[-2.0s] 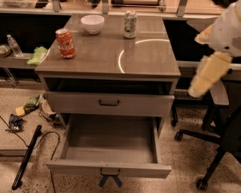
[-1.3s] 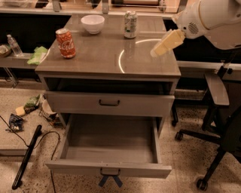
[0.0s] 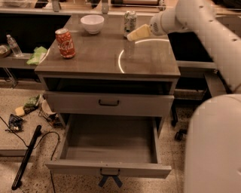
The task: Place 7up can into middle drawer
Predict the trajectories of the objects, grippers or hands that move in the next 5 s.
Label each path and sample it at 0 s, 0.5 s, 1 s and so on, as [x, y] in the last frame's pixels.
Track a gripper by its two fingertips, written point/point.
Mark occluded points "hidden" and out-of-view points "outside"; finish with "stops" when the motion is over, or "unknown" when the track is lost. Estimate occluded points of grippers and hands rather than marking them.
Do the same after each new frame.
green and silver 7up can: [130, 25] [130, 25] [129, 24] [128, 24] [127, 23] [136, 20] hidden hidden hidden [142, 30] [124, 71]
robot gripper with yellow fingers: [128, 38]/[151, 17] [124, 33]/[143, 16] [120, 29]/[135, 16] [118, 25]/[129, 16] [120, 24]/[128, 16] [130, 21]/[139, 14] outside outside outside [130, 31]/[149, 28] [113, 72]/[129, 63]

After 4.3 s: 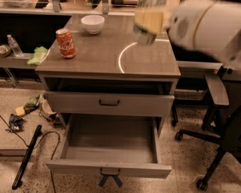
green and silver 7up can: [148, 17] [130, 57] [117, 80] [105, 94] [94, 109] [103, 110] [110, 115] [117, 121] [124, 126] [128, 132] [128, 136]
robot gripper with yellow fingers: [136, 17]/[155, 16] [119, 58]/[135, 51] [106, 82]/[121, 73] [96, 97]/[110, 87] [85, 112]/[99, 101] [96, 114]/[109, 101] [104, 120]/[115, 106] [111, 126]/[120, 111] [119, 132]/[127, 118] [123, 136]/[131, 124] [122, 139]/[131, 129]

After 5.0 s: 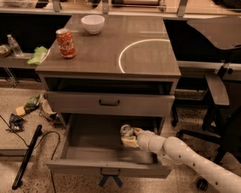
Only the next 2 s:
green and silver 7up can: [128, 136] [126, 144] [125, 146] stops
robot gripper with yellow fingers: [122, 139]/[131, 129] [117, 144]/[132, 130] [118, 146]/[136, 128] [122, 148]/[142, 125] [125, 149]/[148, 121]

